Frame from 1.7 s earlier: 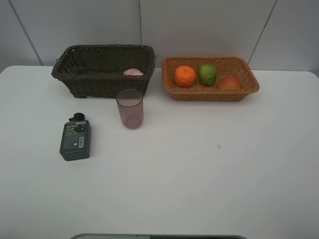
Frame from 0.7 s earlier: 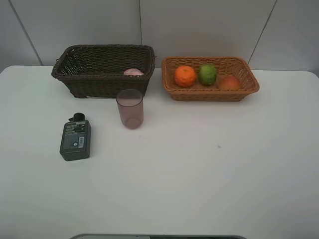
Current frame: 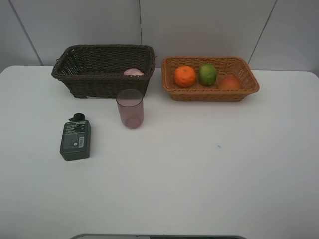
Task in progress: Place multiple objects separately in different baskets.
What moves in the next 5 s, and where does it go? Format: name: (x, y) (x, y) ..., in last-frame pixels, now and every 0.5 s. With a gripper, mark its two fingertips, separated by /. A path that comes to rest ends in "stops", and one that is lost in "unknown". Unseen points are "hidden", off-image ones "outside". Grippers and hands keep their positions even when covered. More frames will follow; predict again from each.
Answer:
black robot gripper: outside outside outside outside outside outside (49, 131)/(82, 124) (49, 134)/(83, 127) (49, 139)/(84, 130) (53, 141)/(88, 130) (57, 136)/(92, 128)

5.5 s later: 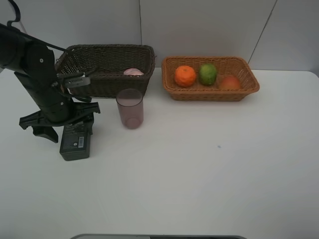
dark green pump bottle: (76, 138) (76, 138) (76, 138) (76, 138) (75, 138) (74, 138) (75, 138) (75, 134) (70, 93) (79, 34) (88, 28)
black robot gripper: (57, 142)/(92, 134) (59, 146)/(93, 139) (60, 148)/(93, 141) (60, 148)/(93, 141) (60, 147)/(92, 141) (61, 146)/(90, 141) (61, 146)/(91, 141) (62, 142)/(91, 137) (55, 99)/(87, 95) (64, 40)/(94, 37) (76, 35)/(101, 31)

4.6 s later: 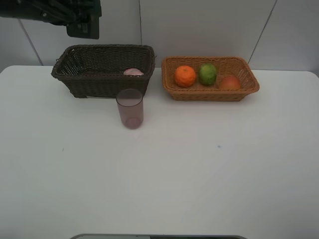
dark green pump bottle: (84, 18) (89, 32) (94, 46) (99, 60) (101, 63) (103, 67) stops
black robot gripper: (70, 24)/(98, 21) (78, 39)/(103, 35) (86, 53)/(108, 49) (94, 68)/(113, 64) (93, 66)/(114, 62) (89, 60)/(117, 56) (79, 61)/(108, 61) (79, 75)/(110, 77) (98, 92)/(126, 93) (101, 101)/(130, 105) (103, 108)/(131, 112)

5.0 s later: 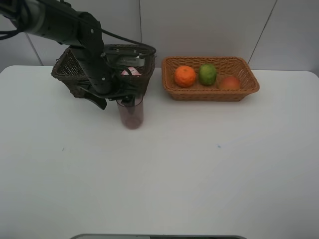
translucent pink cup: (131, 109) (127, 111) (128, 109) (123, 99) (105, 65) (76, 43) (72, 51) (76, 62) (78, 64) stops
black robot gripper: (104, 109)/(131, 113) (113, 111)/(120, 112) (114, 109)/(121, 111) (109, 99)/(116, 100) (90, 63)/(97, 61) (63, 43)/(68, 40) (60, 52)/(65, 49) (66, 61)/(71, 59) (66, 60)/(75, 58) (64, 56)/(80, 55) (52, 47)/(70, 49)

